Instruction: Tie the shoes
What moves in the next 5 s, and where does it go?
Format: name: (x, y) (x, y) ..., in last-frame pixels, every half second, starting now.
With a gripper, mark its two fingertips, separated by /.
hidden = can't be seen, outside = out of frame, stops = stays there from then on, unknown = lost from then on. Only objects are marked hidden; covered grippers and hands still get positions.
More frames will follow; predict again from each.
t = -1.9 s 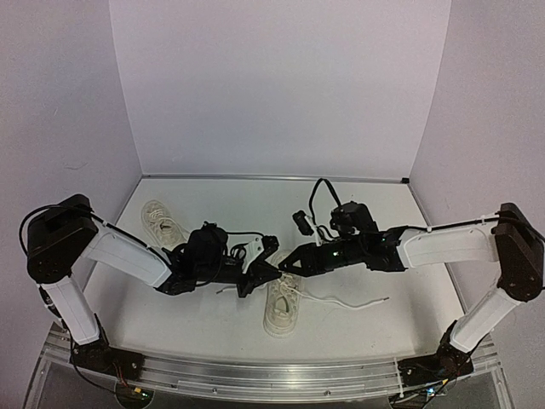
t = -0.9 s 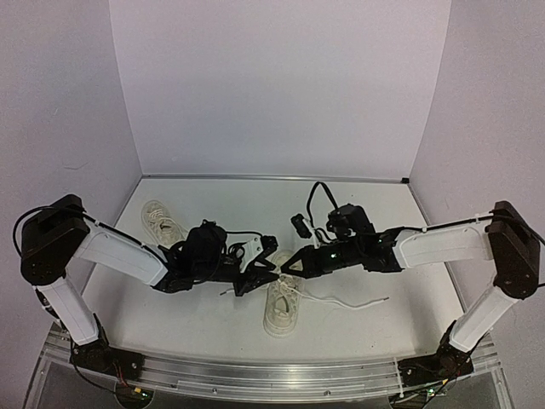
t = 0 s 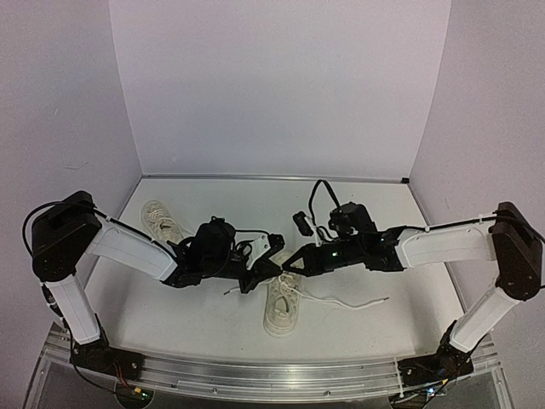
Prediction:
right gripper: (282, 269)/(282, 267) (283, 268)/(283, 265) (284, 268)/(284, 265) (295, 268)/(295, 265) (321, 272)/(320, 268) (344, 294)/(336, 291) (361, 304)/(343, 300) (378, 308)/(348, 302) (391, 308)/(351, 301) (369, 297)/(361, 295) (356, 280)/(352, 278)

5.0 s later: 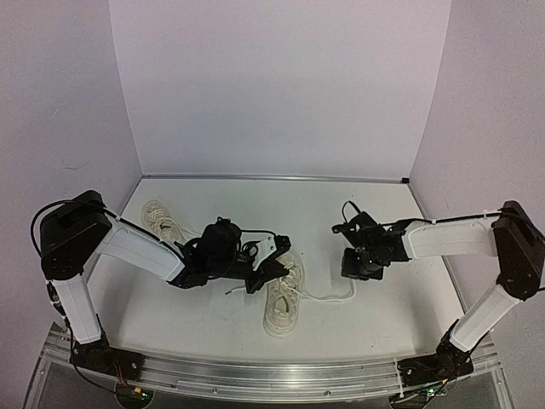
white shoelace: (293, 286) (284, 266) (278, 277) (278, 279) (277, 280) (275, 280) (274, 280) (272, 280) (270, 278) (267, 276) (265, 274)
left gripper: (290, 273)/(289, 271) (291, 280)/(289, 278) (290, 282)/(288, 279) (290, 282)/(288, 279) (290, 282)/(288, 279) (284, 280)/(281, 273) (262, 275)/(252, 268) (239, 275)/(221, 279) (226, 269)/(212, 272) (212, 263)/(204, 265) (208, 262)/(204, 264)
right gripper: (355, 279)/(351, 277) (281, 209)/(277, 205) (258, 216)/(257, 211) (289, 264)/(288, 260) (288, 275)/(287, 271) (284, 278)/(284, 274) stops

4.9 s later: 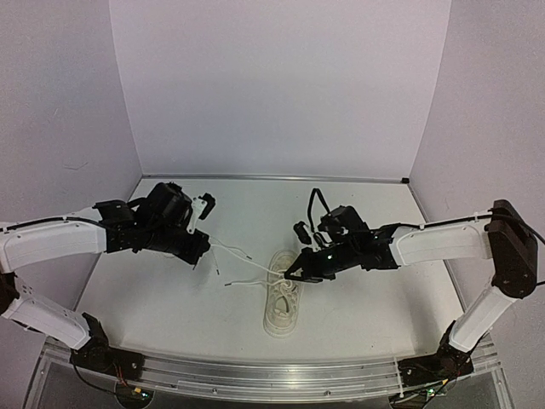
white shoelace: (264, 273) (273, 280) (283, 287) stops
left gripper: (200, 257)/(197, 259) (255, 294)/(252, 295) (311, 331)/(307, 331) (321, 314)/(300, 319) (314, 305)/(286, 311) (267, 276)/(257, 276) (252, 274)/(251, 271) (261, 282)/(260, 279) (262, 279)/(261, 276) stops
right gripper: (284, 278)/(284, 275) (285, 273)/(284, 271) (286, 268)/(285, 266) (287, 267)/(287, 264) (285, 268)/(285, 265) (270, 272)/(269, 269) (257, 276)/(256, 273) (263, 261)/(263, 257) (274, 268)/(272, 264) (279, 279)/(278, 276) (283, 279)/(282, 277)

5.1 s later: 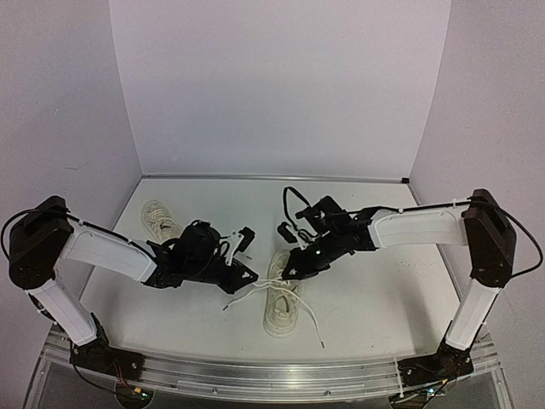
left gripper: (258, 278)/(257, 276) (257, 279)/(256, 277) (259, 284)/(257, 278) (263, 291)/(260, 281) (271, 290)/(267, 282) (278, 289)/(275, 284) (282, 286)/(279, 282) (284, 285)/(281, 282) (283, 284)/(281, 282) (285, 280)/(283, 278) (287, 278)/(285, 275)

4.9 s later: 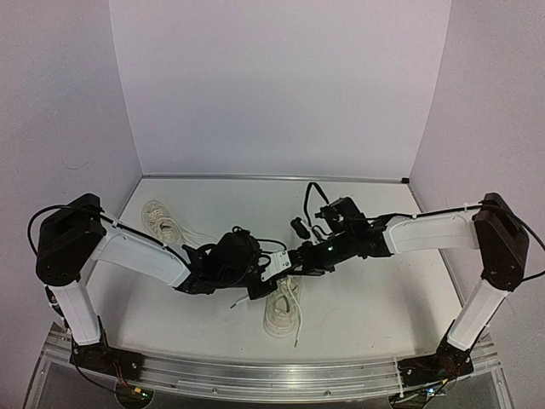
left gripper: (287, 278)/(285, 275) (286, 278)/(284, 275) (285, 278)/(284, 276) (285, 279)/(284, 276) (285, 280)/(283, 277) (284, 280)/(283, 278) (280, 282)/(277, 277) (273, 284)/(269, 276) (260, 275)/(253, 266) (271, 267)/(267, 261) (274, 265)/(272, 261)

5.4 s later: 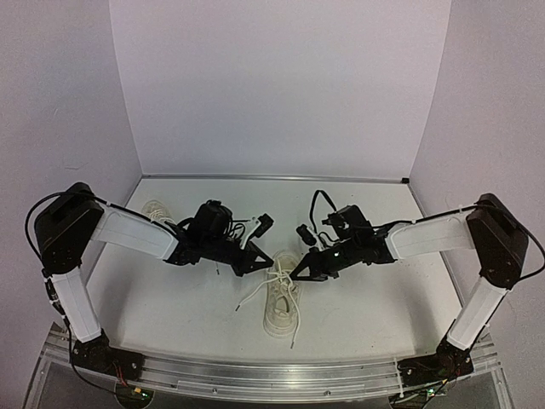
left gripper: (274, 264)/(273, 262) (263, 263)/(262, 261) (255, 262)/(254, 261) (253, 263)/(252, 261) (252, 263)/(251, 262) (251, 264)/(250, 262) (251, 265)/(250, 263) (249, 271)/(249, 267) (239, 278)/(240, 273) stops
right gripper: (290, 279)/(290, 276) (300, 283)/(299, 281) (309, 286)/(309, 284) (314, 288)/(313, 286) (315, 289)/(314, 286) (318, 283)/(318, 281) (320, 285)/(319, 281) (310, 289)/(309, 285) (297, 306)/(295, 301) (289, 306)/(287, 302) (284, 305)/(282, 301)

